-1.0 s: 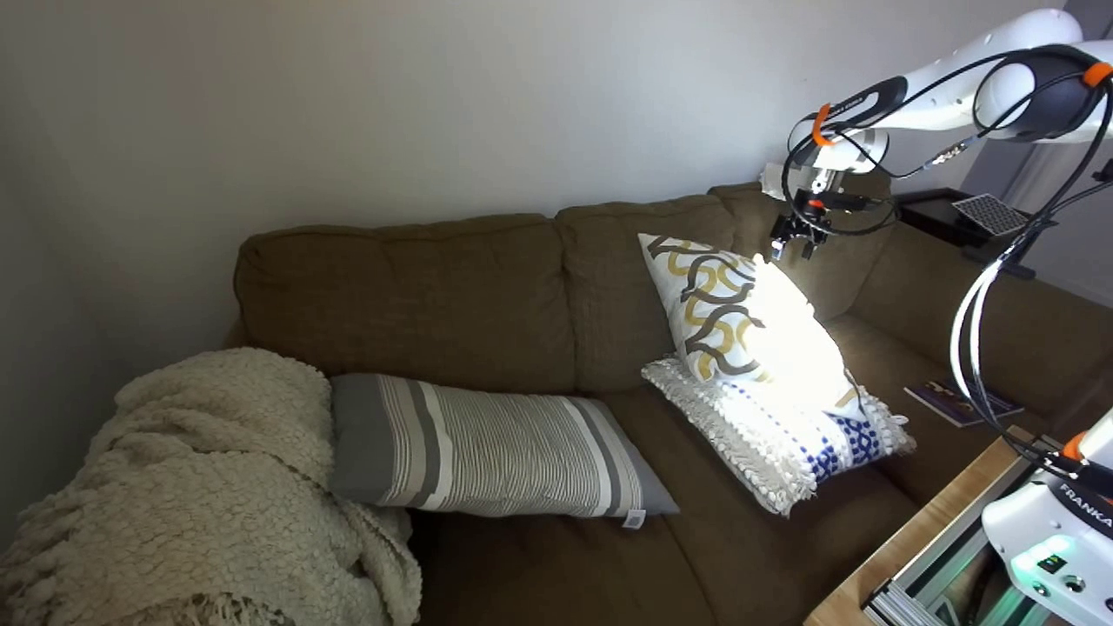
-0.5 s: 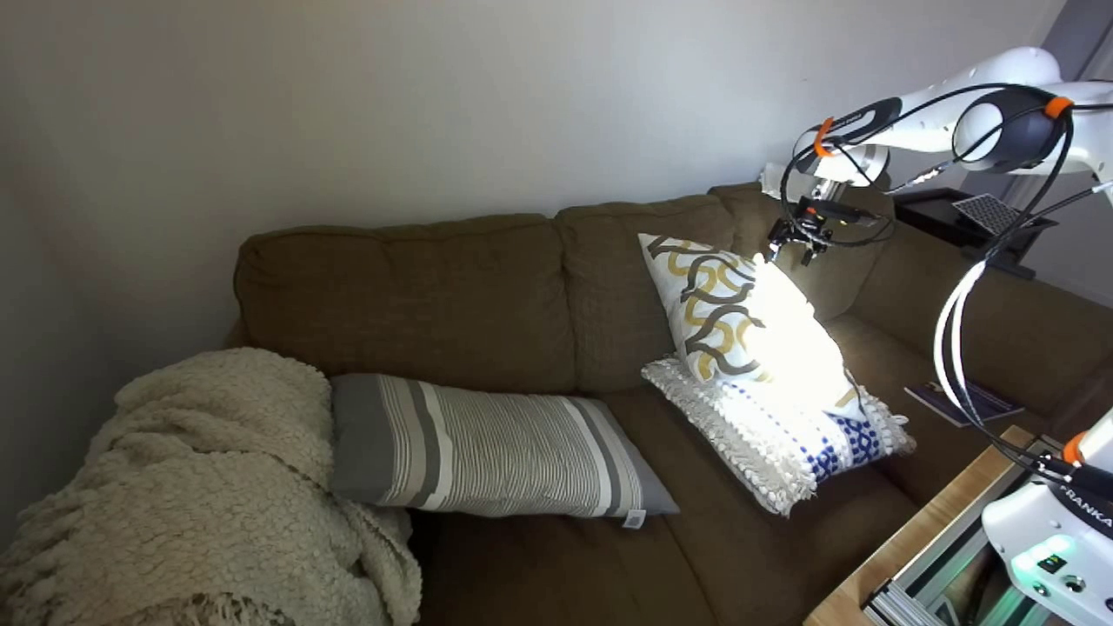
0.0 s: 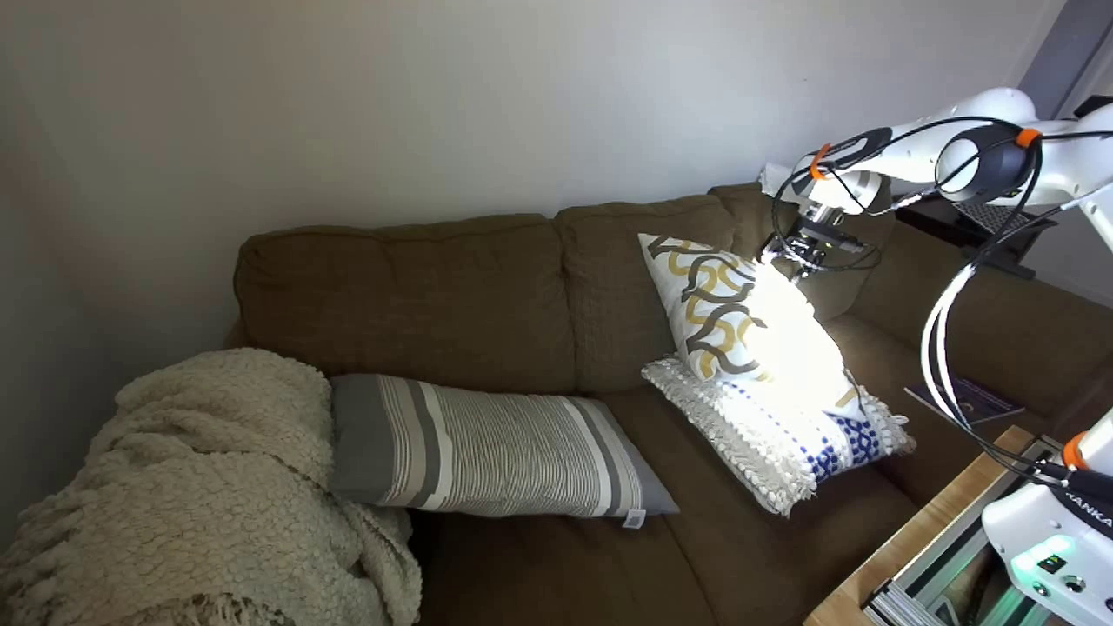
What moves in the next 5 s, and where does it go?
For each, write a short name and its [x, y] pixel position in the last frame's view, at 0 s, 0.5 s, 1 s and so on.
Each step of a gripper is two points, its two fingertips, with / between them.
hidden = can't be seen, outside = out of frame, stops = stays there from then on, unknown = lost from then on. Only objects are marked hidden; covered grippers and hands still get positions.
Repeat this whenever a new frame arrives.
white pillow with yellow and gray pattern: [749, 325] [751, 324] [747, 331] [749, 335] [757, 326] [788, 325] [793, 328] stops
gripper: [794, 283]/[764, 272] [773, 298]/[748, 287] [769, 293]/[761, 290] [781, 287]/[779, 287] [816, 276]/[815, 275] [857, 263]/[856, 263] [854, 250]/[853, 253] [805, 236]/[791, 240] [760, 254]/[738, 260] [753, 254]/[732, 263] [727, 274]/[702, 291]

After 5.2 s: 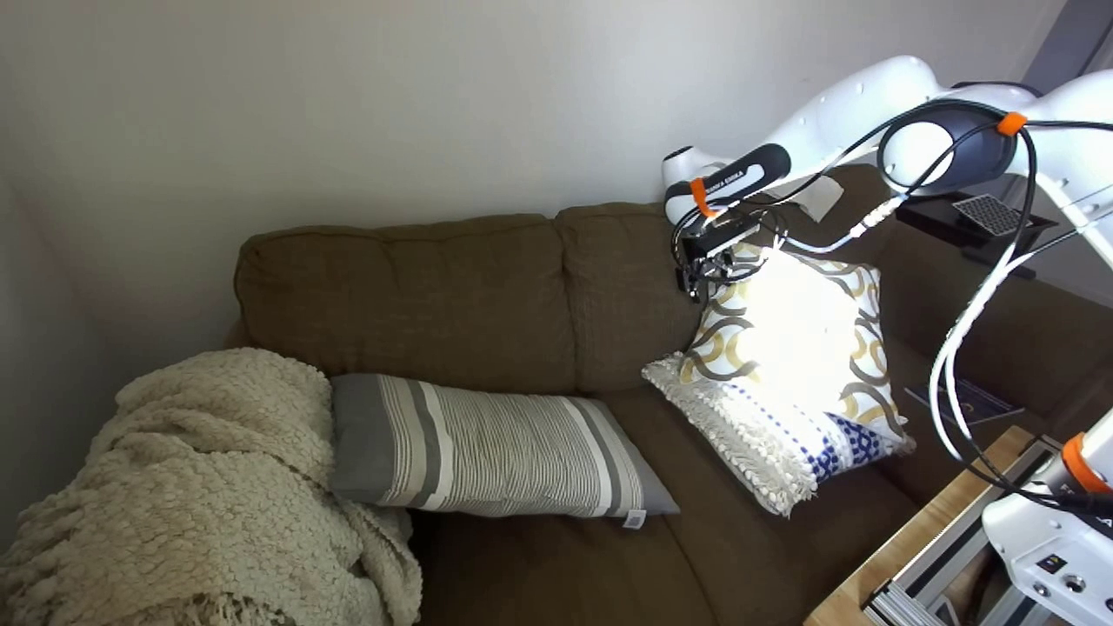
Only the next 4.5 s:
gripper: [726, 284]/[699, 301] [742, 290]/[712, 306] [751, 308]/[738, 316] [748, 309]/[745, 312] [759, 309]/[758, 312] [774, 328]/[775, 330] [768, 304]/[769, 316] [782, 247]/[770, 262] [828, 198]/[803, 209] [857, 159]/[825, 168]

